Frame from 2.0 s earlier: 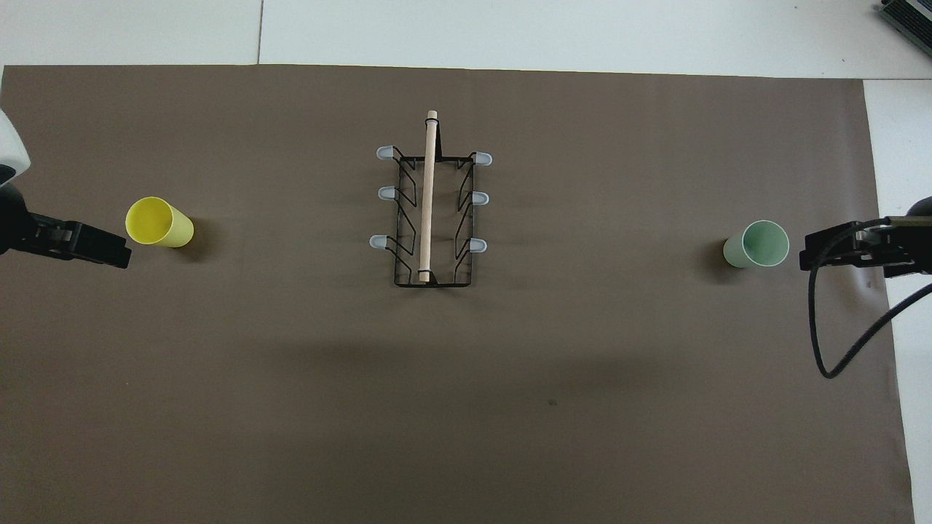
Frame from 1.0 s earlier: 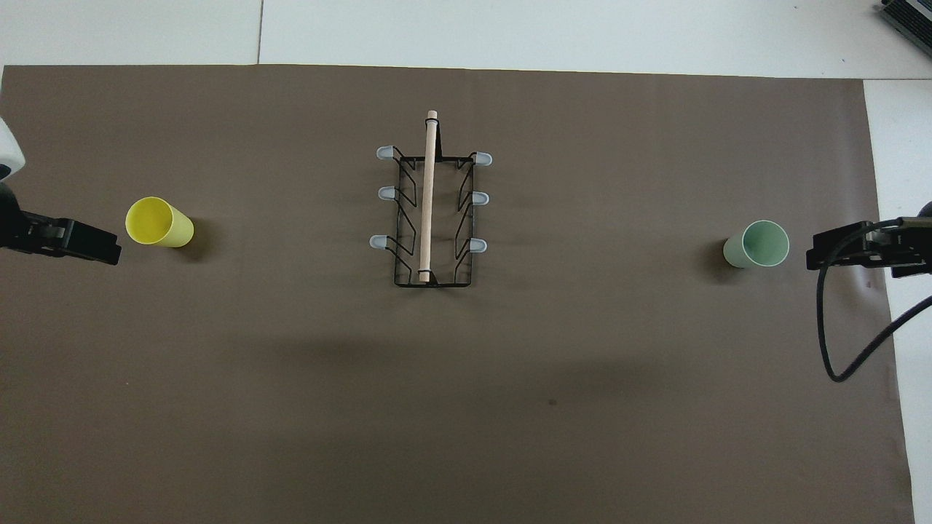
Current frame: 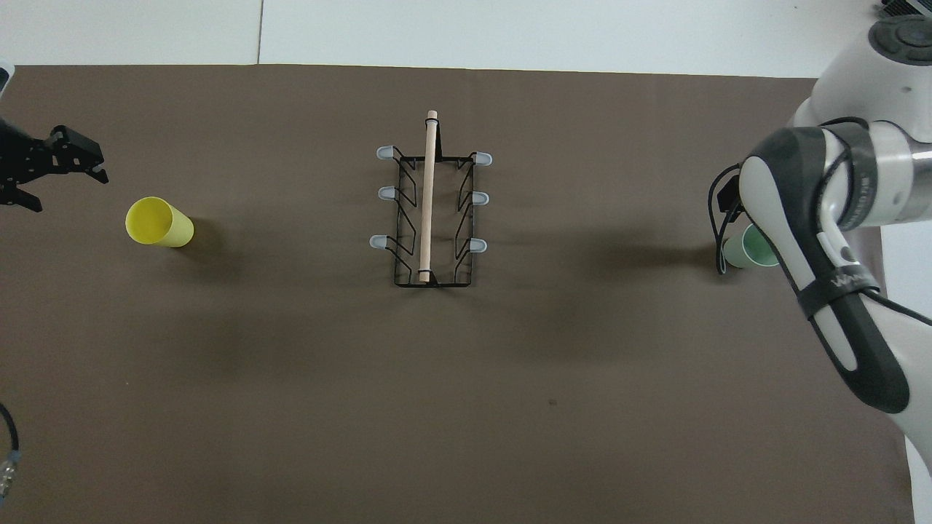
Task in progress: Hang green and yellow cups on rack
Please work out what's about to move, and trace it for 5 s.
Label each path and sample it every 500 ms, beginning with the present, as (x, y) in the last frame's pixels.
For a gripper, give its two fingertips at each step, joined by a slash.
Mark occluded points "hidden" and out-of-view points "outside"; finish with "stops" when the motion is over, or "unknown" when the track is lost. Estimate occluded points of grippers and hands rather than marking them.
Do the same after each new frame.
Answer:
yellow cup: (159, 223) (159, 223) (159, 223) (159, 223) (159, 222) (165, 218) (171, 213) (155, 194) (150, 195) (188, 205) (249, 213)
pale green cup: (757, 245) (757, 245) (757, 245) (757, 245) (757, 245) (759, 243) (763, 235) (737, 220) hidden (644, 180) (625, 187)
robot's left gripper: (100, 178)/(37, 204) (99, 158)/(66, 207) (94, 167)/(85, 219) (115, 199)/(120, 246) (148, 210)/(159, 255) (173, 198)/(188, 242) (186, 199)/(195, 234) (162, 173)/(169, 213) (156, 167)/(150, 211) (183, 169)/(165, 212) (267, 178)/(232, 210)
robot's right gripper: (797, 212)/(734, 216) (746, 198)/(701, 229) (733, 206)/(717, 253) (719, 216)/(720, 265) (743, 218)/(747, 267) (752, 231)/(756, 267) (758, 215)/(757, 252) (721, 199)/(706, 235) (703, 178)/(675, 211) (651, 167)/(623, 196) (626, 161)/(604, 191)

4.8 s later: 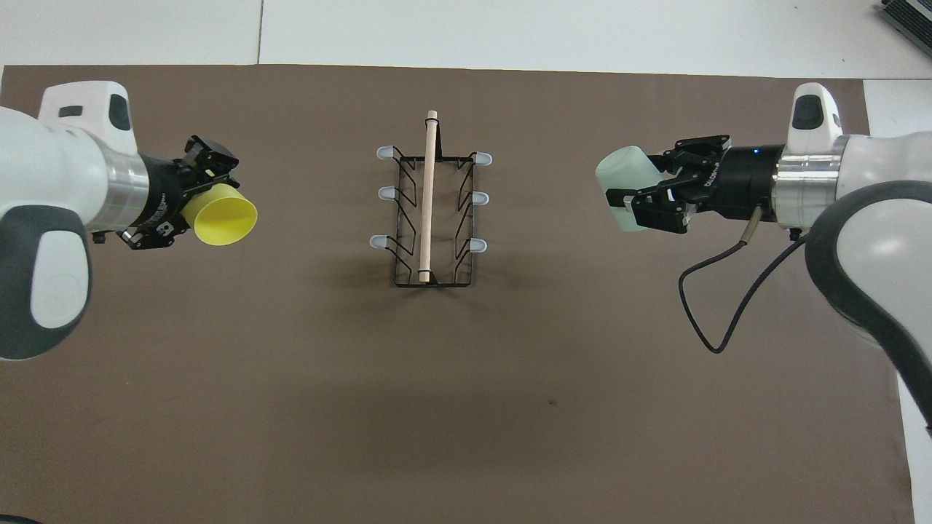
yellow cup: (220, 214) (292, 211) (327, 206) (348, 210) (365, 224) (378, 239) hidden (387, 243) stops
pale green cup: (629, 188) (618, 185) (550, 208) (518, 219) (494, 224) (482, 228) (482, 233) (478, 249) stops
robot's left gripper: (232, 181)/(202, 217) (308, 185)/(268, 210) (356, 190)/(315, 212) (366, 189)/(326, 210) (386, 209)/(349, 230) (394, 210)/(342, 242) (378, 197)/(321, 228) (356, 204)/(291, 222) (294, 213)/(225, 217) (197, 249)/(127, 242) (108, 255)/(35, 243)
robot's right gripper: (633, 167)/(610, 197) (621, 163)/(601, 191) (553, 186)/(533, 215) (518, 198)/(499, 227) (495, 198)/(476, 229) (492, 202)/(473, 233) (489, 211)/(469, 241) (489, 217)/(462, 258) (540, 188)/(506, 232) (669, 162)/(641, 219) (729, 155)/(710, 214)

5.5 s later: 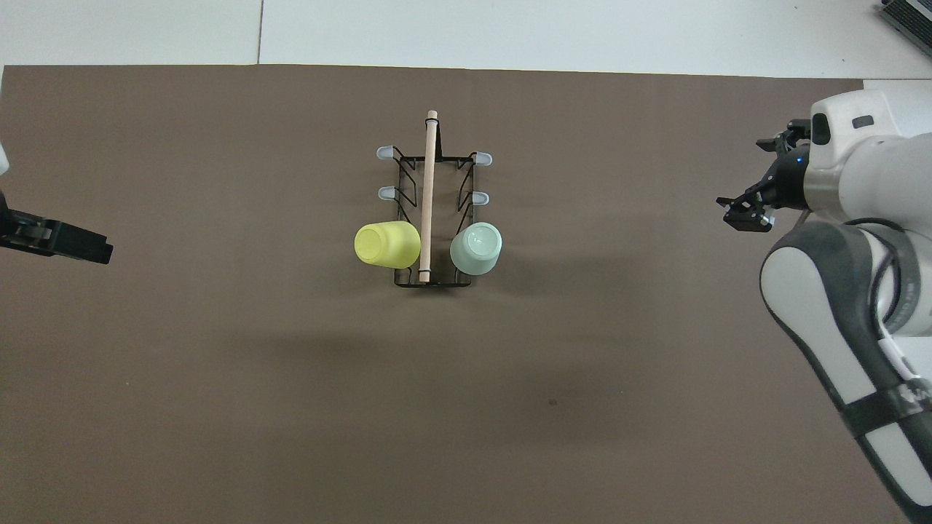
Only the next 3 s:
robot's left gripper: (102, 252)/(26, 239) (113, 260)/(35, 247) (125, 266)/(47, 252) (116, 265)/(38, 252) stops
robot's right gripper: (761, 147)/(724, 200) (771, 174)/(712, 206) (879, 238)/(805, 240) (916, 268)/(841, 264) (921, 277)/(846, 272) stops

